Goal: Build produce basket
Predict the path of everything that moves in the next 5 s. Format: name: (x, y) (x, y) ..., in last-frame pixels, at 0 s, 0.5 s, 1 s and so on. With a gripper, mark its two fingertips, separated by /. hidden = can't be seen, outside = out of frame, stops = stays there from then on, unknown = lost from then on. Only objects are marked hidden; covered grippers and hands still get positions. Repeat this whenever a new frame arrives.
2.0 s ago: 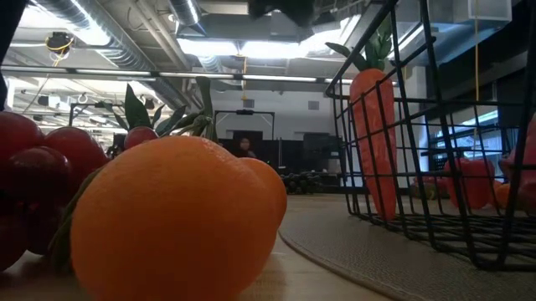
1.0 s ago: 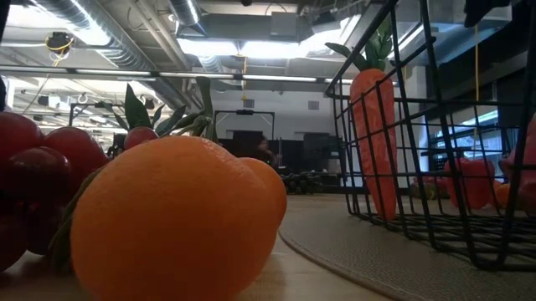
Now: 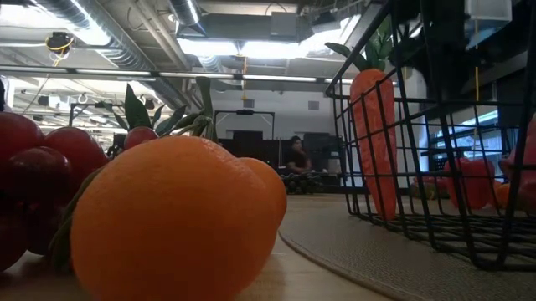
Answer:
green cucumber: (425, 190) (425, 190) (425, 190) (425, 190) (425, 187) (422, 172) (414, 120) (415, 51) (423, 12) hidden hidden
robot's left gripper: outside outside (246, 20)/(247, 17) (246, 24)/(247, 21) (246, 24)/(246, 22) (245, 26)/(245, 24) (242, 32)/(243, 30) (242, 34)/(242, 32) (253, 16)/(253, 12) outside outside
robot's right gripper: (439, 102)/(453, 102) (423, 159)/(437, 159) (429, 179)/(443, 180) (430, 195)/(445, 195) (433, 199)/(441, 199) (429, 188)/(429, 188) (417, 133)/(417, 133) (420, 57)/(420, 57) outside outside outside

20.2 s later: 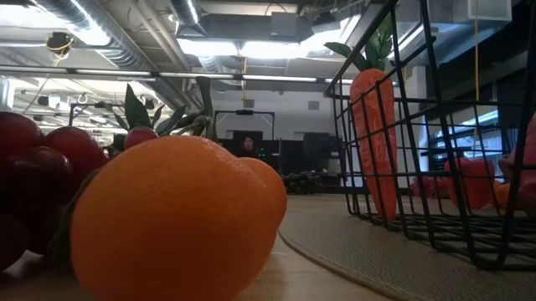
long red pepper: hidden hidden (239, 2) (325, 3) (395, 12) (399, 57) (404, 102) (428, 131) (453, 161) (478, 185) (500, 192)
robot's left gripper: outside outside outside outside outside outside (387, 8)/(387, 8) (383, 14)/(383, 14) (381, 15)/(382, 12) (378, 32)/(384, 18) outside

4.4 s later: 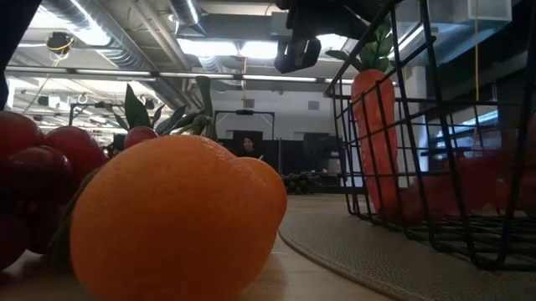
long red pepper: (473, 184) (495, 191) (518, 197) (518, 197) (518, 197) (518, 197) (517, 197) (516, 197) (514, 197) stops
black wire basket: (448, 138) (448, 138) (448, 138) (448, 138) (448, 138) (448, 138) (447, 138) (445, 138) (443, 138) (439, 138) (437, 138)
orange carrot with leaves: (374, 128) (374, 128) (374, 128) (374, 128) (374, 128) (374, 128) (373, 128) (370, 128) (368, 128) (361, 128) (358, 128)
robot's left gripper: (379, 29)/(384, 17) (375, 19)/(378, 9) outside outside outside outside stops
robot's right gripper: outside outside outside outside outside outside outside (516, 51)/outside outside outside outside

